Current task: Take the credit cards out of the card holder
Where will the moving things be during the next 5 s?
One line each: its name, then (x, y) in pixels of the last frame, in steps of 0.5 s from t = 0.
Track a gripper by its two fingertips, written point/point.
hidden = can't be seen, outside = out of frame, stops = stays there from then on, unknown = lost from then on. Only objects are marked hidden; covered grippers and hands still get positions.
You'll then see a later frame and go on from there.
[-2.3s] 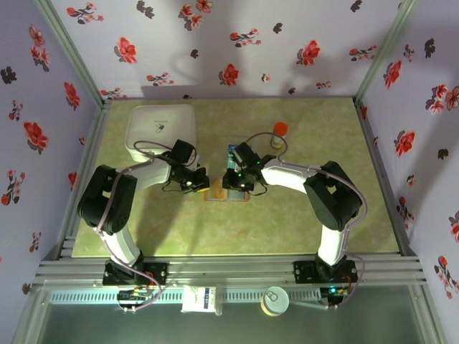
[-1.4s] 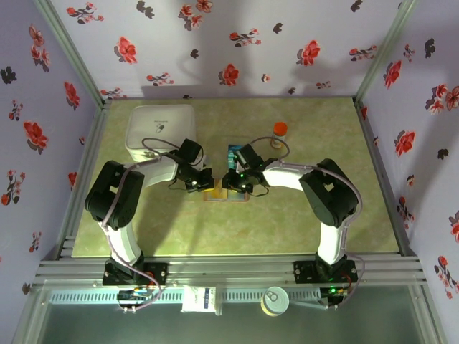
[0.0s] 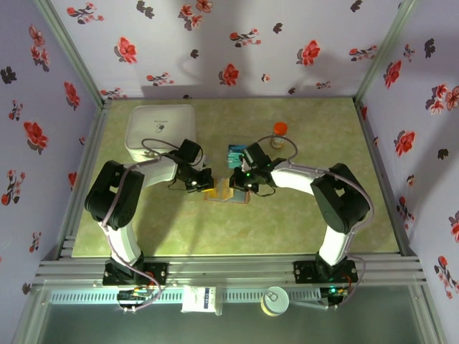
gold credit card: (222, 188) (222, 186) (219, 186) (220, 186) (220, 186) (224, 185) (234, 181) (239, 168) (243, 147) (242, 142) (241, 141)
robot's left gripper: (214, 187)/(214, 187) (214, 183)/(214, 183) (215, 186)/(215, 186) (215, 186)/(215, 186) (215, 186)/(215, 186) (215, 186)/(215, 186) (214, 186)/(214, 186) (213, 176)/(214, 175) (201, 184)/(202, 184) (198, 185)/(199, 185) (197, 186)/(198, 185)
robot's right gripper: (229, 186)/(230, 186) (226, 184)/(227, 184) (223, 183)/(224, 184) (224, 185)/(226, 186) (224, 185)/(226, 186) (226, 184)/(226, 185) (235, 182)/(235, 182) (239, 167)/(239, 166) (244, 146)/(244, 146) (243, 134)/(243, 134) (241, 138)/(242, 135)

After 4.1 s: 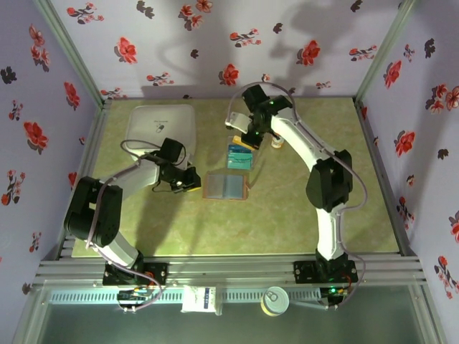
robot's left gripper: (200, 185)/(201, 185) (198, 186)/(199, 186) (197, 185)/(198, 185) (197, 184)/(198, 184) (197, 184)/(198, 184) (198, 184)/(199, 184) (203, 180)/(204, 180) (208, 186)/(208, 186) (203, 187)/(204, 187) (203, 194)/(203, 194) (199, 191)/(199, 191)
robot's right gripper: (244, 142)/(244, 141) (242, 134)/(242, 134) (241, 136)/(242, 132) (239, 125)/(241, 121) (238, 135)/(239, 131) (237, 133)/(239, 129) (228, 144)/(232, 140) (227, 162)/(231, 161) (209, 174)/(213, 173) (203, 176)/(207, 176) (203, 186)/(209, 187)

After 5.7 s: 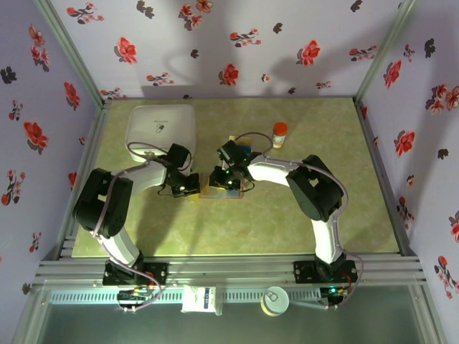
robot's left gripper: (199, 191)/(199, 191) (202, 183)/(203, 183) (207, 178)/(212, 176) (210, 180)/(215, 178) (213, 179)/(216, 178) (220, 177)/(226, 174) (233, 185)/(242, 181) (219, 174)/(227, 170) (208, 181)/(214, 178) (206, 188)/(211, 185) (204, 181)/(209, 179)
robot's right gripper: (210, 185)/(216, 187) (212, 185)/(216, 187) (216, 187)/(217, 188) (215, 187)/(217, 188) (214, 184)/(216, 185) (228, 171)/(232, 173) (245, 169)/(251, 172) (236, 176)/(242, 178) (216, 179)/(221, 180) (220, 190)/(225, 191) (221, 185)/(226, 186)

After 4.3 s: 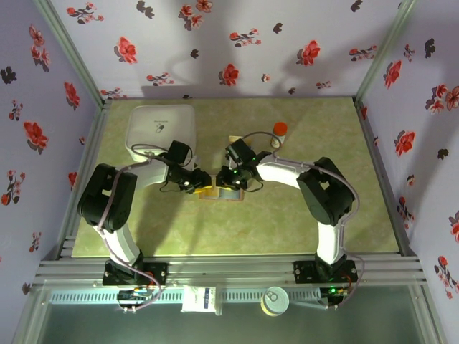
robot's left gripper: (206, 187)/(212, 184) (205, 187)/(211, 184) (203, 176)/(209, 173) (205, 176)/(210, 174) (204, 179)/(208, 178) (207, 186)/(207, 185) (204, 187)/(204, 187) (204, 187)/(204, 187) (209, 181)/(209, 181) stops

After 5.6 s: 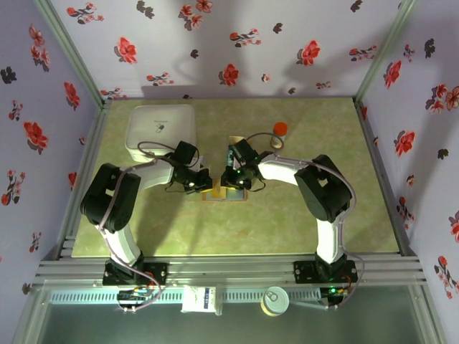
gold credit card: (219, 188) (218, 188) (226, 180) (234, 172) (244, 152) (245, 140) (243, 137) stops
robot's left gripper: (213, 187)/(213, 187) (212, 187)/(212, 187) (212, 188)/(212, 188) (211, 186)/(212, 185) (200, 182)/(201, 182) (191, 183)/(192, 183) (189, 181)/(191, 181) (185, 180)/(186, 180) (182, 180)/(184, 179) (168, 173)/(173, 171) (139, 175)/(162, 166)
robot's right gripper: (221, 186)/(226, 187) (219, 185)/(222, 186) (224, 182)/(225, 182) (233, 171)/(234, 171) (243, 150)/(243, 150) (242, 140)/(242, 139) (237, 135)/(237, 134) (238, 135)/(238, 134) (240, 137)/(241, 133) (249, 132)/(252, 126) (268, 142)/(284, 128)

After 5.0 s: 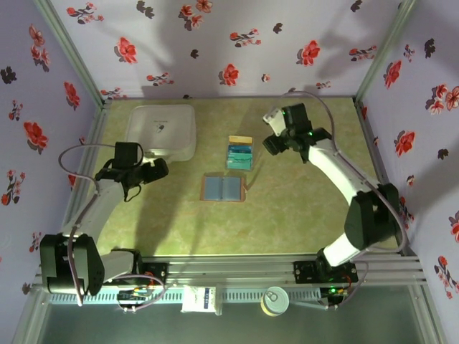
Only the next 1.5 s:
robot's left gripper: (140, 175)/(162, 166) (119, 176)/(145, 168) (121, 162)/(146, 157) (127, 158)/(151, 155)
robot's right gripper: (267, 142)/(283, 128) (297, 161)/(321, 157) (306, 158)/(330, 161) (306, 157)/(330, 160)

